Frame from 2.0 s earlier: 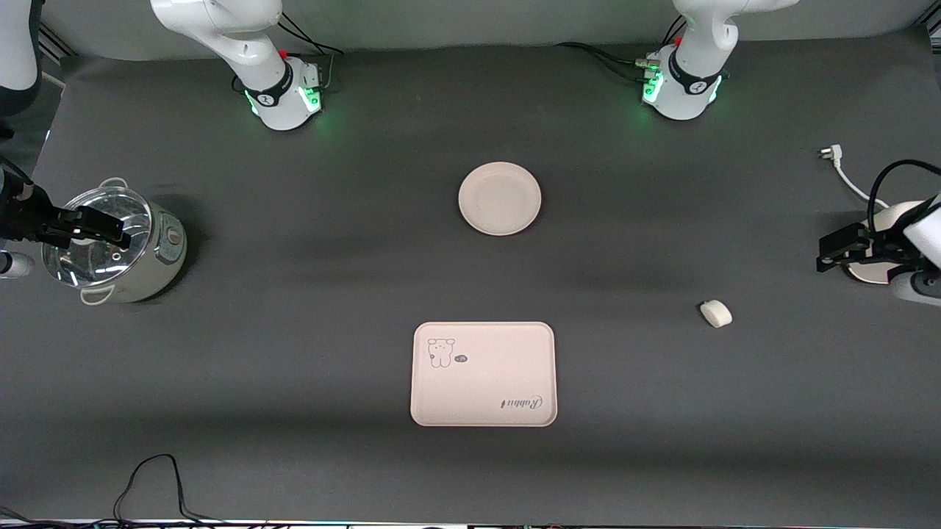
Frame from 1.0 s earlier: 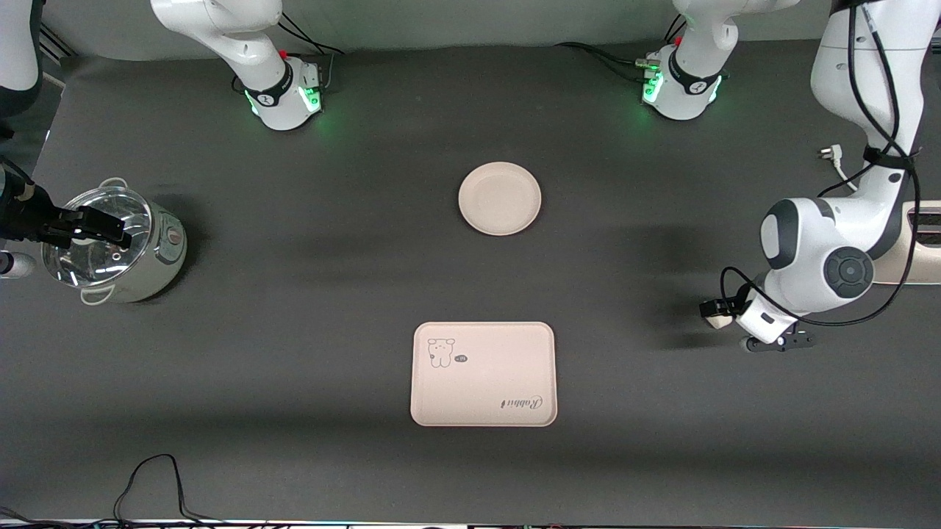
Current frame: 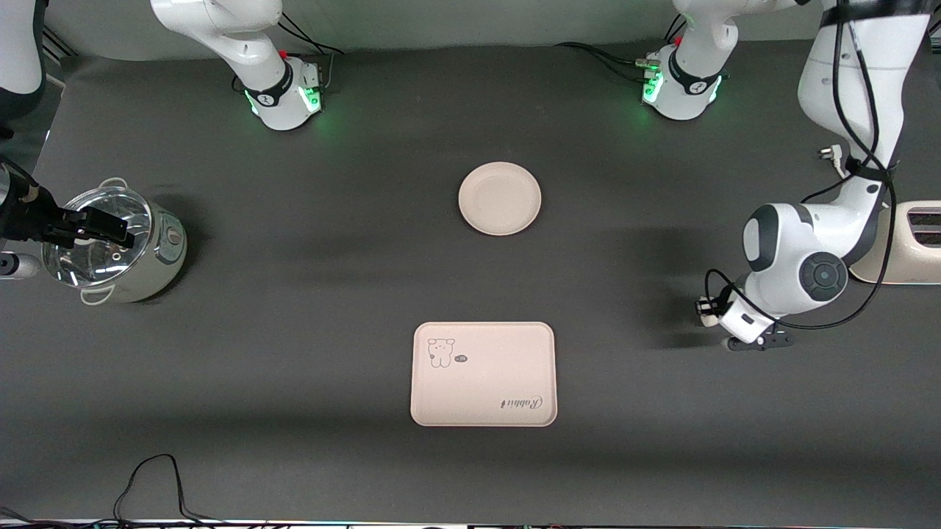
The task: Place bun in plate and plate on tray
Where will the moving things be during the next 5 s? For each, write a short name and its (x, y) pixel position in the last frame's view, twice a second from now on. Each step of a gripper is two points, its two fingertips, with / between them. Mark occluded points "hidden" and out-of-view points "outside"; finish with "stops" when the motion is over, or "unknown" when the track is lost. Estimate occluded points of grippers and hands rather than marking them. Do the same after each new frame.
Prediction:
white bun: (712, 313) (618, 259) hidden hidden hidden hidden (510, 213) stops
robot's left gripper: (704, 311)/(712, 311) (619, 256)/(623, 256) (500, 197)/(504, 196) (496, 203)/(500, 203) (490, 208)/(519, 206) (486, 214)/(523, 210) (537, 240)/(584, 240) (728, 244)/(786, 251) (767, 239)/(826, 241) (790, 241)/(849, 240) (792, 234)/(852, 233)
robot's right gripper: (75, 243)/(129, 242) (75, 243)/(130, 242) (75, 242)/(130, 242) (75, 242)/(130, 242) (75, 242)/(130, 242) (75, 242)/(130, 242) (76, 242)/(131, 242) (160, 227)/(212, 224) (357, 159)/(409, 160) (409, 155)/(458, 153) (434, 200)/(473, 195)

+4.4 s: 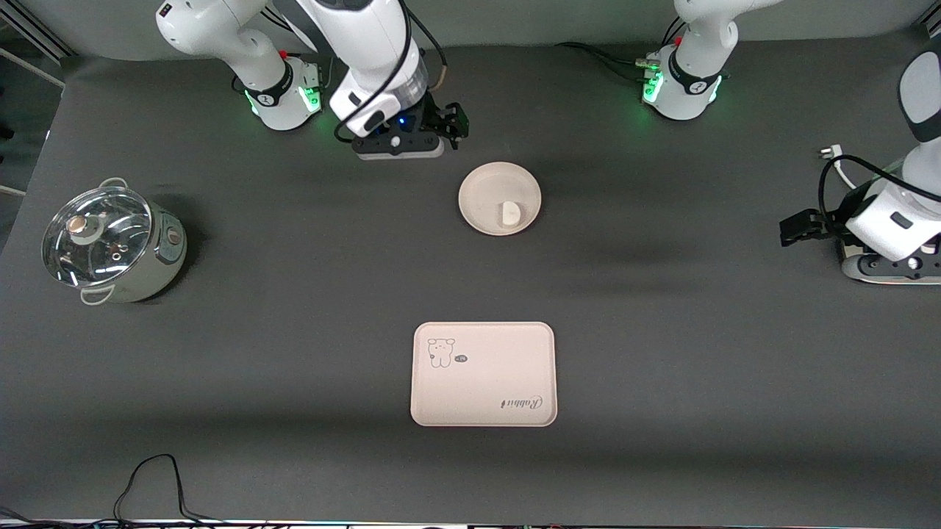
white bun: (510, 213) (510, 213) (510, 213) (510, 213) (510, 213) (510, 220) (509, 228) (511, 214) (508, 235) (500, 281) (499, 344)
round beige plate: (500, 198) (500, 198) (500, 198) (500, 198) (500, 198) (502, 204) (506, 210) (507, 195) (503, 213) (495, 257) (495, 318)
robot's right gripper: (404, 147)/(453, 146) (430, 195)/(470, 191) (446, 219)/(480, 214) (445, 216)/(478, 212) (452, 212)/(476, 208) (460, 212)/(470, 210) (464, 211)/(466, 210) (466, 200)/(468, 200) (447, 199)/(448, 199) (444, 251)/(445, 251) (442, 328)/(444, 328)

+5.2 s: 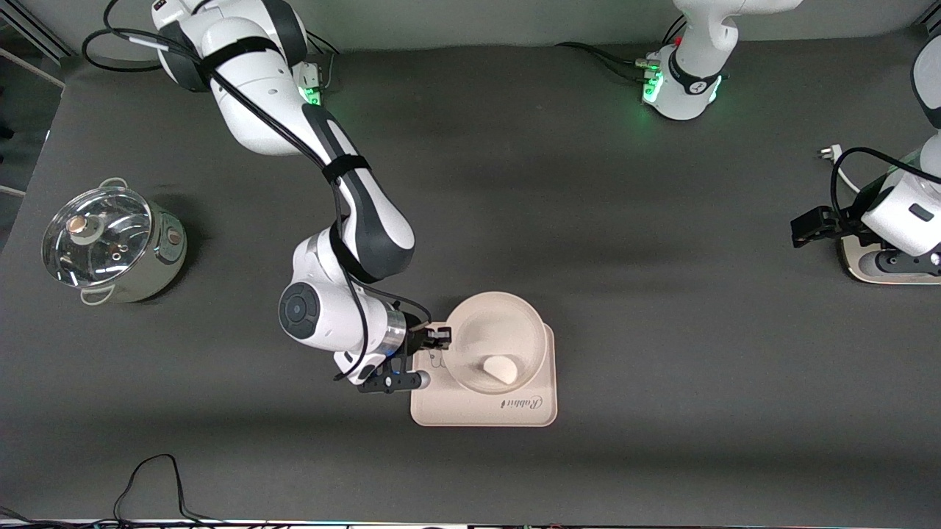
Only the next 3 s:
white bun: (500, 369) (495, 391) stops
round beige plate: (496, 342) (491, 366) stops
robot's right gripper: (443, 346)/(445, 345) (444, 366)/(446, 366) (442, 366)/(448, 366) (430, 364)/(463, 363) (354, 319)/(401, 318) (162, 232)/(215, 226) (75, 234)/(132, 230)

